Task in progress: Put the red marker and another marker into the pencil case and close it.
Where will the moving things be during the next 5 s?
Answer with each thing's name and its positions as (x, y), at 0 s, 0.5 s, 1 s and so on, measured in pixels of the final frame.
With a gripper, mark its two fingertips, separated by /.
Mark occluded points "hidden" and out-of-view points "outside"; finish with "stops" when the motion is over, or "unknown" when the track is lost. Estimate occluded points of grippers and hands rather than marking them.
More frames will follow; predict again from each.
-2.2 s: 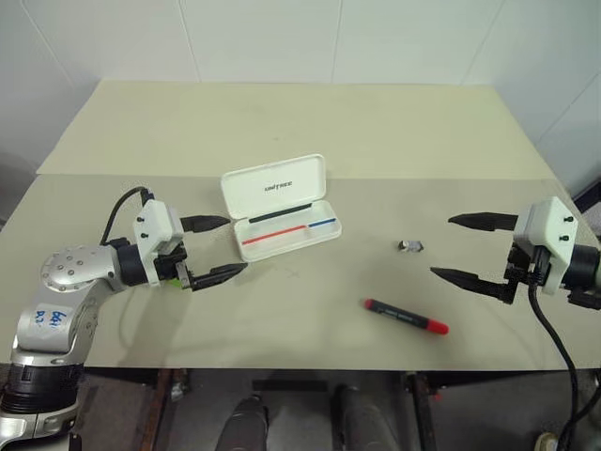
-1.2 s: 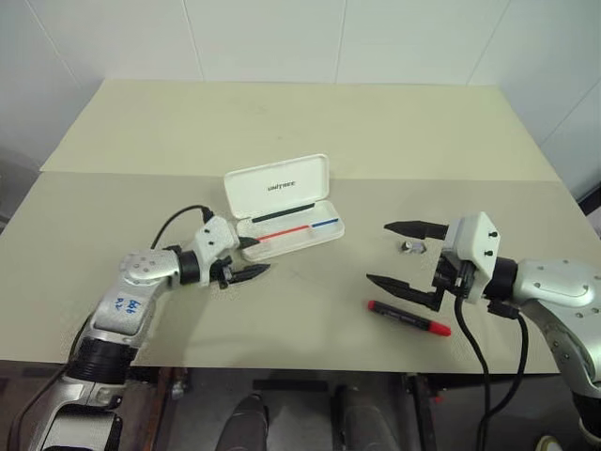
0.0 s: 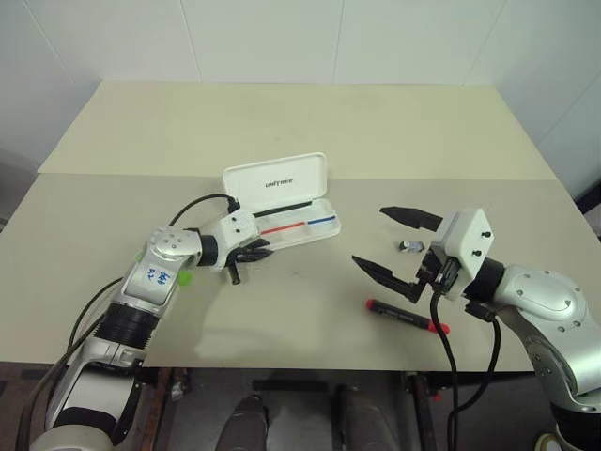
white pencil case: (281, 205) (282, 222) (296, 238) (302, 242) stops
red and black marker: (407, 317) (407, 317) (407, 317) (407, 317) (407, 317) (407, 317) (400, 305) (383, 275) (346, 257) (302, 256) (297, 254)
left gripper: (269, 243)/(273, 252) (267, 263)/(270, 270) (276, 280)/(277, 287) (282, 278)/(281, 296) (272, 269)/(270, 302) (255, 260)/(254, 308) (244, 253)/(244, 307) (234, 248)/(235, 301) (225, 244)/(228, 296) stops
right gripper: (379, 210)/(352, 256) (380, 210)/(353, 256) (380, 210)/(353, 256) (379, 209)/(352, 255) (393, 235)/(370, 278) (419, 281)/(402, 320) (421, 290)/(409, 322) (401, 270)/(395, 290) (363, 255)/(360, 268) (318, 250)/(317, 263) (312, 246)/(311, 261)

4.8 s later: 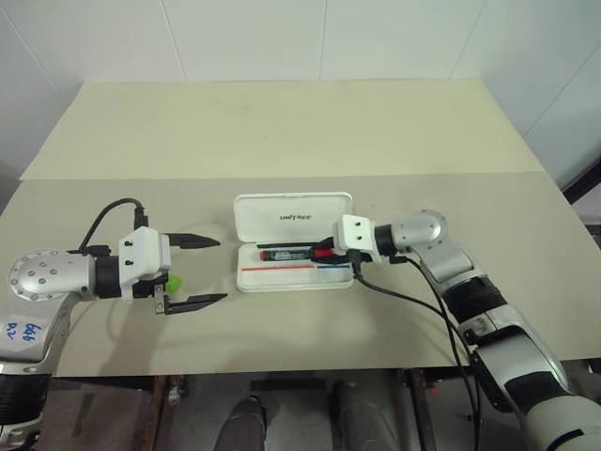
left gripper: (221, 243)/(227, 295) (222, 243)/(229, 294) (223, 242)/(230, 293) (179, 231)/(199, 276) (154, 234)/(183, 272) (129, 225)/(137, 273) (147, 234)/(141, 276) (162, 236)/(142, 274) (165, 253)/(146, 284) (167, 270)/(149, 294) (173, 269)/(165, 284)
right gripper: (311, 248)/(311, 260) (317, 238)/(314, 265) (325, 226)/(318, 271) (367, 217)/(354, 263) (367, 218)/(353, 264) (366, 219)/(351, 265) (372, 217)/(354, 261) (377, 214)/(357, 257) (380, 210)/(358, 254) (382, 206)/(359, 250) (381, 205)/(359, 249)

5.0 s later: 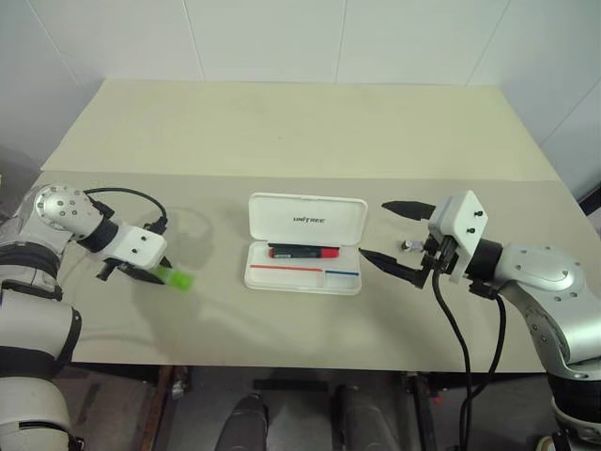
green highlighter: (162, 273) (213, 272) (243, 272) (270, 269) (285, 270) (278, 274) (287, 273) stops
left gripper: (173, 269)/(165, 284) (225, 265)/(220, 284) (255, 264)/(249, 283) (280, 260)/(275, 279) (293, 261)/(287, 280) (285, 266)/(281, 284) (299, 261)/(286, 293) (301, 255)/(289, 288) (295, 230)/(285, 271) (302, 225)/(290, 275) (302, 224)/(294, 276)
right gripper: (381, 205)/(359, 249) (383, 225)/(362, 268) (384, 236)/(363, 279) (384, 241)/(362, 284) (386, 243)/(362, 286) (389, 239)/(364, 281) (388, 239)/(363, 281) (382, 240)/(359, 283) (406, 239)/(386, 275) (418, 225)/(405, 259) (405, 232)/(399, 256)

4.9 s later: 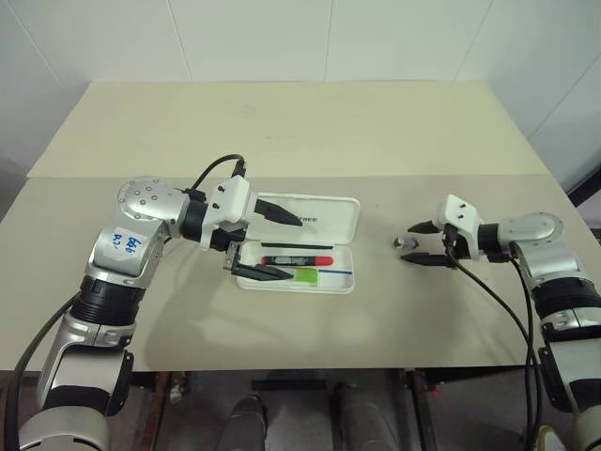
small eraser in printed sleeve: (409, 246) (401, 243) (360, 253) (339, 271) (332, 278) stops
left gripper: (302, 225)/(294, 276) (302, 224)/(294, 275) (288, 227)/(280, 278) (281, 229)/(274, 278) (281, 229)/(274, 278) (279, 228)/(273, 277) (268, 223)/(266, 261) (266, 236)/(265, 259) (267, 254)/(266, 261) (270, 263)/(269, 267) (271, 271)/(270, 275)
right gripper: (407, 230)/(400, 257) (400, 237)/(395, 250) (359, 249)/(355, 259) (340, 267)/(336, 277) (331, 261)/(327, 281) (352, 235)/(341, 276) (374, 224)/(356, 269) (378, 218)/(358, 264) (378, 212)/(357, 259) (379, 207)/(356, 253) (380, 205)/(356, 250)

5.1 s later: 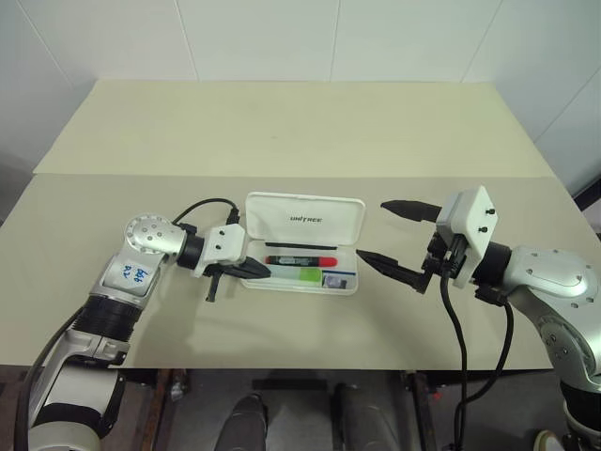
white pencil case: (301, 244) (302, 243) (302, 244) (302, 244) (303, 245) (303, 245) (303, 252) (302, 263) stops
left gripper: (271, 272)/(270, 276) (280, 260)/(279, 264) (275, 263)/(274, 266) (280, 244)/(279, 248) (269, 226)/(268, 230) (267, 213)/(268, 217) (267, 210)/(267, 214) (268, 236)/(268, 240) (269, 263)/(269, 272) (266, 241)/(267, 264) (263, 220)/(266, 256)

